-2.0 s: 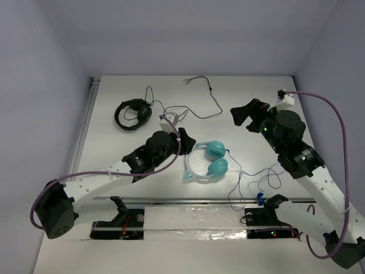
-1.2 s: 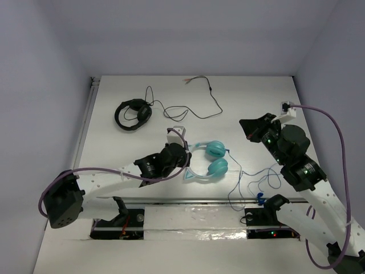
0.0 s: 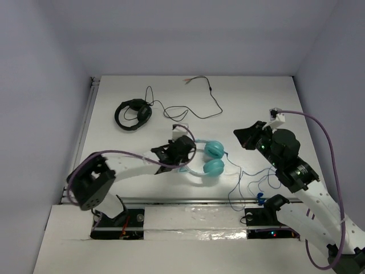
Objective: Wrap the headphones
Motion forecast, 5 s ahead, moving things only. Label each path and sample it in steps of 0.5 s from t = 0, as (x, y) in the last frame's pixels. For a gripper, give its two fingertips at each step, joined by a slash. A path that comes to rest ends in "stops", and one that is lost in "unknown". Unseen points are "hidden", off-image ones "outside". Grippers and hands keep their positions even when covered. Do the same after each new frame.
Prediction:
teal cat-ear headphones: (202, 159) (174, 117) (176, 111) (177, 105) (180, 103) (179, 100) (178, 94) (175, 99) (174, 98) (176, 110) (191, 148)
thin blue headphone cable: (252, 183) (245, 157) (240, 159) (240, 156) (239, 156) (236, 155) (235, 150) (231, 151) (222, 160) (214, 168) (225, 176)
robot's left gripper: (184, 152)/(184, 152) (152, 117)/(152, 117) (154, 106)/(154, 106) (155, 99)/(155, 99) (159, 97)/(159, 97) (161, 96)/(161, 96) (159, 84)/(159, 84) (162, 112)/(162, 112) (159, 103)/(159, 103) (158, 118)/(158, 118) (170, 145)/(170, 145)
robot's right gripper: (234, 130)/(234, 130) (213, 126)/(223, 122) (203, 135)/(210, 130) (212, 137)/(220, 130) (209, 143)/(215, 136) (207, 138)/(213, 134) (208, 140)/(211, 139) (204, 142)/(204, 142) (187, 161)/(187, 161) (173, 172)/(173, 172) (183, 169)/(183, 169)

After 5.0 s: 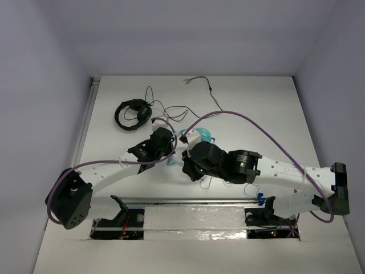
teal cat-ear headphones: (190, 148) (194, 161) (197, 165) (199, 166) (198, 158) (196, 143) (197, 142) (196, 130) (190, 108) (181, 103) (177, 122)
thin blue headphone cable: (225, 176) (225, 177) (225, 173) (224, 172) (221, 168) (217, 160) (214, 159) (211, 150) (206, 143) (201, 143) (204, 160)
robot's left gripper: (170, 145)/(170, 145) (178, 153)/(178, 153) (181, 156)/(181, 156) (185, 153)/(185, 153) (183, 144)/(183, 144) (179, 128)/(179, 128) (180, 127)/(180, 127) (177, 115)/(177, 115) (167, 102)/(167, 102) (154, 98)/(154, 98) (152, 123)/(152, 123)
robot's right gripper: (183, 169)/(183, 169) (200, 159)/(200, 159) (217, 144)/(217, 144) (222, 137)/(224, 136) (218, 136)/(222, 136) (197, 147)/(209, 142) (186, 147)/(197, 142) (186, 148)/(186, 148) (183, 166)/(183, 166) (186, 178)/(186, 178) (192, 183)/(192, 183)

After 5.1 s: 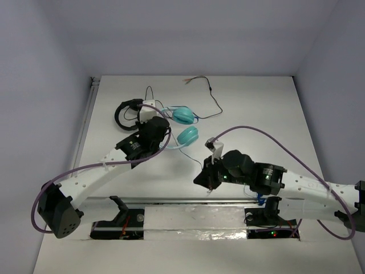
teal cat-ear headphones: (177, 127) (189, 158) (189, 161) (193, 166) (194, 166) (196, 160) (200, 153) (200, 120) (189, 109) (177, 125) (184, 146)
thin blue headphone cable: (205, 164) (212, 171) (214, 169) (216, 167) (217, 165) (217, 164) (217, 160) (212, 144) (201, 141) (192, 152) (196, 164)
robot's left gripper: (152, 128)/(152, 128) (166, 152)/(166, 152) (167, 154)/(167, 154) (176, 156)/(176, 156) (176, 157)/(176, 157) (178, 143)/(178, 143) (183, 137)/(183, 137) (175, 109)/(175, 109) (158, 96)/(158, 96) (152, 125)/(152, 125) (161, 144)/(161, 144)
robot's right gripper: (193, 182)/(193, 182) (197, 160)/(197, 160) (208, 145)/(208, 145) (214, 131)/(214, 131) (209, 134)/(209, 134) (195, 147)/(196, 147) (186, 147)/(187, 146) (182, 158)/(183, 158) (179, 190)/(179, 190) (186, 192)/(186, 192) (198, 168)/(198, 168)

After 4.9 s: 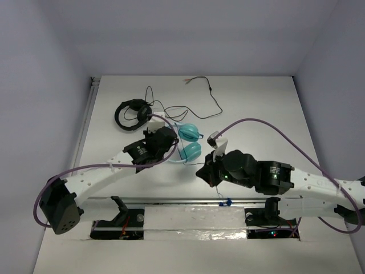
teal cat-ear headphones: (182, 143) (190, 161) (193, 170) (195, 171) (195, 161) (196, 155) (199, 146) (200, 130) (193, 115) (189, 119) (194, 144)
thin blue headphone cable: (195, 162) (202, 169) (205, 169) (203, 166) (201, 159) (202, 154) (203, 146) (202, 132) (195, 125) (191, 131) (194, 146)
robot's left gripper: (157, 141)/(157, 141) (168, 154)/(168, 154) (175, 161)/(175, 161) (174, 160)/(174, 160) (176, 147)/(176, 147) (177, 138)/(177, 138) (180, 129)/(180, 129) (177, 118)/(177, 118) (164, 102)/(164, 102) (165, 119)/(165, 119) (176, 144)/(176, 144)
robot's right gripper: (196, 173)/(196, 173) (206, 150)/(206, 150) (215, 134)/(215, 134) (214, 131)/(214, 131) (204, 143)/(204, 143) (194, 143)/(195, 143) (192, 145)/(192, 144) (192, 149)/(192, 149) (186, 166)/(186, 166) (187, 169)/(187, 169) (190, 150)/(190, 150)

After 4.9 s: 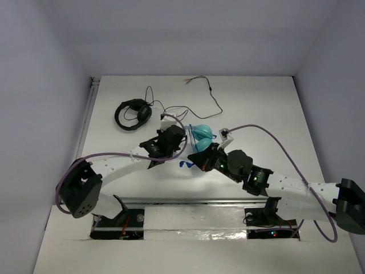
teal cat-ear headphones: (193, 142) (197, 149) (197, 150) (200, 159) (201, 160) (199, 146) (199, 146) (197, 149) stops
thin blue headphone cable: (193, 145) (199, 148) (198, 147) (203, 156) (204, 157) (202, 142) (202, 143) (201, 147) stops
robot's left gripper: (172, 140)/(172, 140) (179, 150)/(179, 150) (181, 151)/(181, 151) (181, 157)/(181, 157) (181, 158)/(181, 158) (181, 142)/(181, 142) (180, 140)/(180, 140) (179, 142)/(180, 143) (175, 134)/(182, 134) (152, 126)/(171, 127) (131, 134)/(151, 132)
robot's right gripper: (188, 156)/(188, 156) (196, 140)/(196, 140) (189, 131)/(190, 132) (186, 117)/(192, 123) (201, 113)/(204, 116) (234, 120)/(234, 120) (244, 129)/(251, 134) (242, 130)/(256, 139) (248, 123)/(262, 133) (251, 125)/(265, 133) (261, 128)/(273, 133)

